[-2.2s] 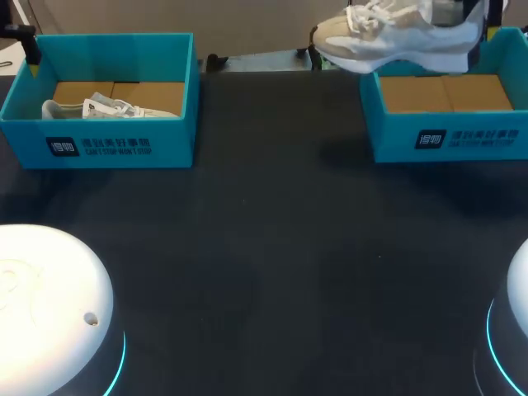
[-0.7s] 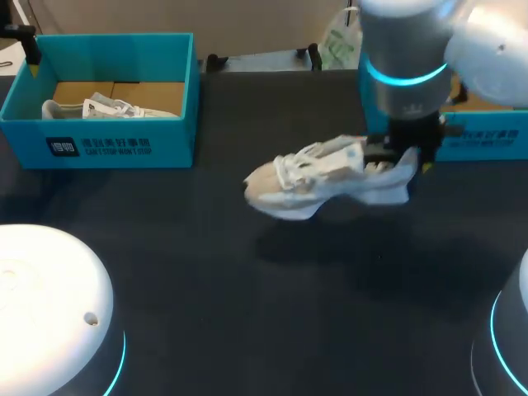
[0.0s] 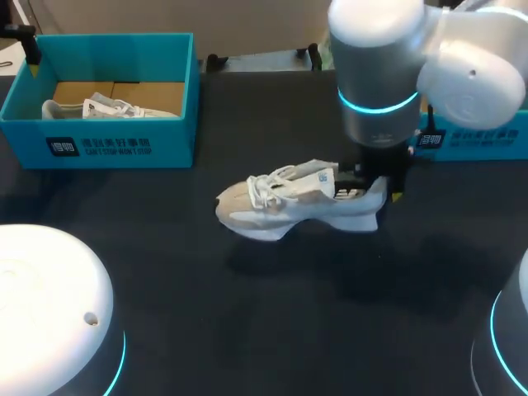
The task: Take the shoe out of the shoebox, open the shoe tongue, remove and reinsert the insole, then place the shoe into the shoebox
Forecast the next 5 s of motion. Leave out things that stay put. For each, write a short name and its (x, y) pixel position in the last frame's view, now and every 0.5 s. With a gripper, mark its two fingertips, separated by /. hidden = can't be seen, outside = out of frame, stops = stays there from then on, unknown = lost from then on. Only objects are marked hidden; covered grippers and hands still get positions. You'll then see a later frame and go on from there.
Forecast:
white and beige sneaker: (300, 200) (271, 249) (249, 264) (244, 271) (247, 272) stops
robot's right gripper: (382, 199)/(390, 199) (351, 239)/(359, 238) (329, 257)/(337, 256) (323, 262)/(331, 261) (325, 264)/(333, 263) (320, 266)/(338, 264) (302, 246)/(349, 241) (324, 244)/(369, 228) (348, 240)/(383, 217) (365, 244)/(381, 218) (383, 249)/(385, 221)

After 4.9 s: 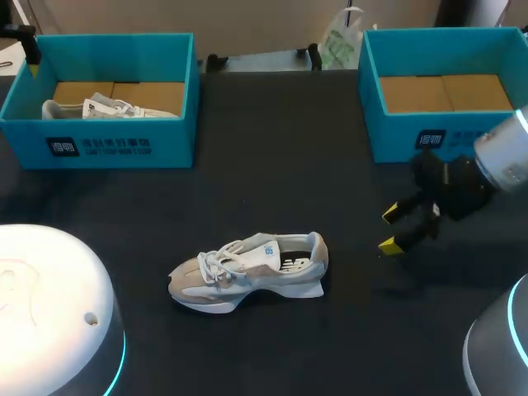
robot's right gripper: (383, 250)/(386, 223) (383, 258)/(388, 228) (388, 265)/(394, 232) (391, 269)/(396, 232) (373, 274)/(374, 235) (374, 270)/(375, 231) (347, 279)/(348, 240) (328, 283)/(330, 243) (318, 286)/(320, 246) (311, 284)/(311, 245) (308, 287)/(306, 249)

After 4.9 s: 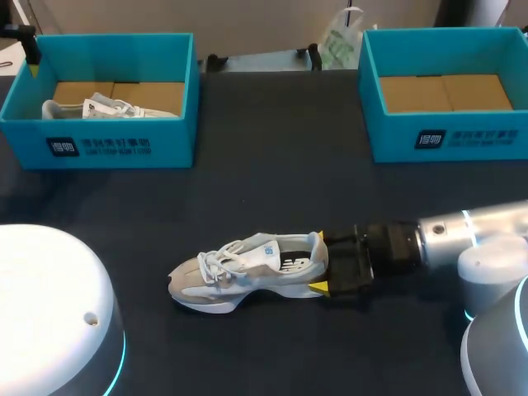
white and beige sneaker: (248, 273) (248, 273) (248, 273) (248, 273) (250, 267) (251, 261) stops
robot's left gripper: (32, 74)/outside (32, 74)/outside (32, 74)/outside (32, 74)/outside (32, 74)/outside (32, 74)/outside (32, 74)/outside (34, 73)/outside (53, 82)/(3, 89) (66, 95)/(19, 109) (87, 106)/(54, 129)
robot's right gripper: (309, 287)/(307, 249) (304, 288)/(301, 250) (300, 291)/(296, 253) (296, 290)/(292, 252) (293, 286)/(290, 254) (294, 279)/(295, 246) stops

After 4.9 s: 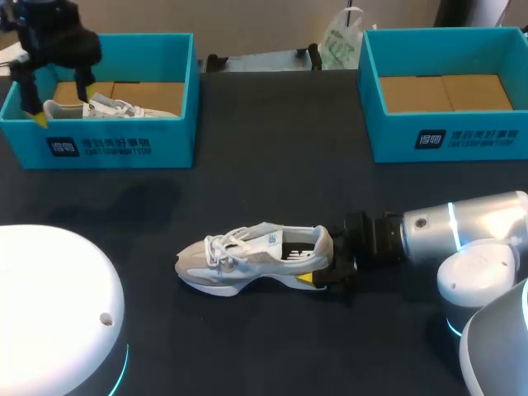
robot's left gripper: (82, 104)/(45, 126) (86, 108)/(71, 132) (132, 136)/(144, 159) (135, 150)/(167, 172) (179, 193)/(224, 207) (192, 192)/(238, 202) (220, 220)/(269, 223) (237, 232)/(285, 237) (241, 240)/(287, 246) (240, 243)/(281, 251) (246, 244)/(269, 250)

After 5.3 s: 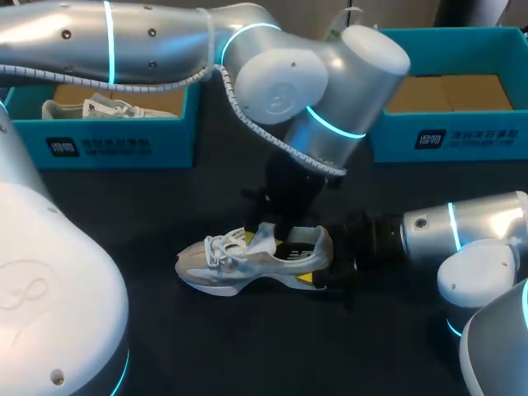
robot's left gripper: (247, 243)/(265, 247) (247, 238)/(249, 238) (220, 235)/(223, 236) (192, 254)/(194, 254) (179, 263)/(185, 263) (157, 256)/(196, 252) (168, 224)/(208, 223) (208, 190)/(230, 196) (250, 196)/(251, 197) (267, 205)/(267, 206) (274, 208)/(274, 208)

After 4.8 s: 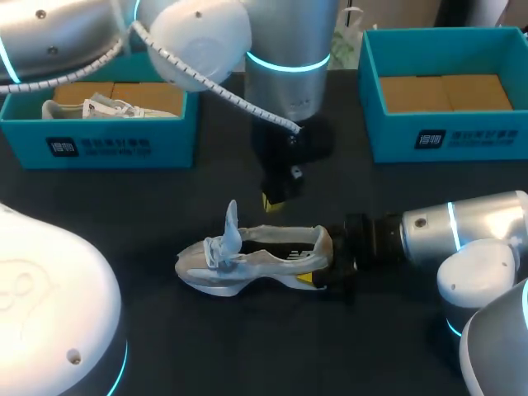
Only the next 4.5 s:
robot's left gripper: (271, 209)/(272, 210) (279, 224)/(279, 225) (272, 229)/(272, 229) (275, 243)/(275, 244) (276, 251)/(276, 252) (272, 263)/(272, 263) (274, 265)/(274, 268) (275, 259)/(274, 274) (276, 257)/(276, 265) (275, 255)/(276, 257)

